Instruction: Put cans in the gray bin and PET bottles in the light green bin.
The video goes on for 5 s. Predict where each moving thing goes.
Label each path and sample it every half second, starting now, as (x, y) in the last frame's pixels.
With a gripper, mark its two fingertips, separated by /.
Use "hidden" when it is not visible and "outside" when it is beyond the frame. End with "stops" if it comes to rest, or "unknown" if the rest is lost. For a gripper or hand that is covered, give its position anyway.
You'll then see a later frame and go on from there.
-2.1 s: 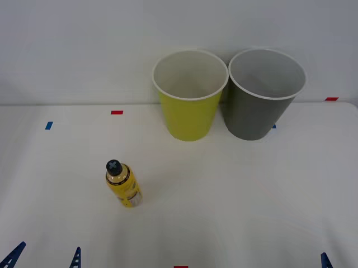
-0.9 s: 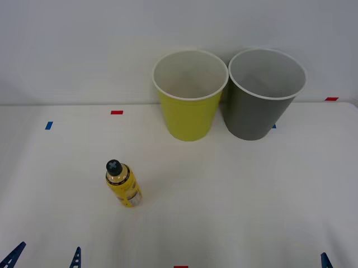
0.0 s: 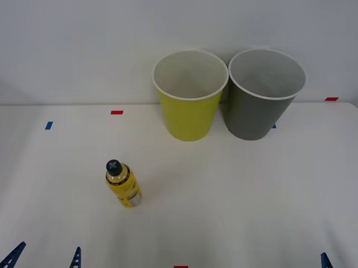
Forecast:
yellow PET bottle with black cap: (124, 184) (124, 184) (124, 184) (124, 184) (124, 184) (124, 184) (124, 184) (124, 184) (124, 185) (127, 185) (133, 184)
robot's left gripper: (76, 250)/(25, 245) (76, 250)/(25, 245) (85, 251)/(38, 238) (92, 251)/(54, 224) (107, 232)/(76, 203) (126, 213)/(99, 184) (137, 199)/(111, 171) (147, 190)/(121, 164) (147, 183)/(124, 161) (140, 175)/(134, 170) (146, 175)/(140, 169)

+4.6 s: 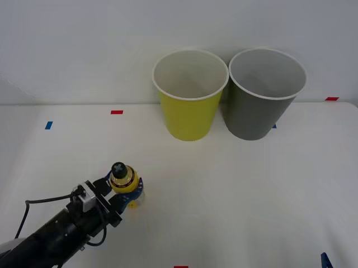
yellow PET bottle with black cap: (128, 185) (134, 184) (139, 163) (129, 140) (100, 116) (75, 77) (50, 39) (82, 13) (129, 5) (166, 8) (192, 20)
robot's left gripper: (140, 175)/(135, 170) (148, 174)/(142, 168) (155, 154)/(149, 148) (154, 131)/(148, 125) (108, 105)/(100, 99) (72, 49)/(63, 41) (73, 11)/(63, 2) outside outside outside outside

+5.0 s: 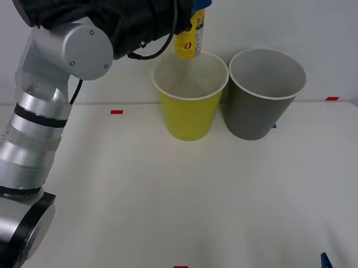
yellow PET bottle with black cap: (192, 20) (203, 27) (201, 29) (197, 62) (194, 95) stops
robot's left gripper: outside (220, 9)/(212, 5) (215, 11)/(207, 7) (229, 16)/outside (231, 16)/outside (233, 14)/outside (214, 18)/outside (167, 42)/(131, 17) (138, 78)/(99, 51) (112, 101)/(74, 79) (95, 96)/(50, 79)

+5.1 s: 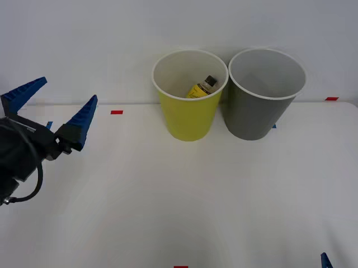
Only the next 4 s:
robot's left gripper: (93, 98)/(47, 81) (88, 141)/(42, 130) (82, 190)/(34, 180) (72, 224)/(21, 216) (72, 243)/(21, 238) stops

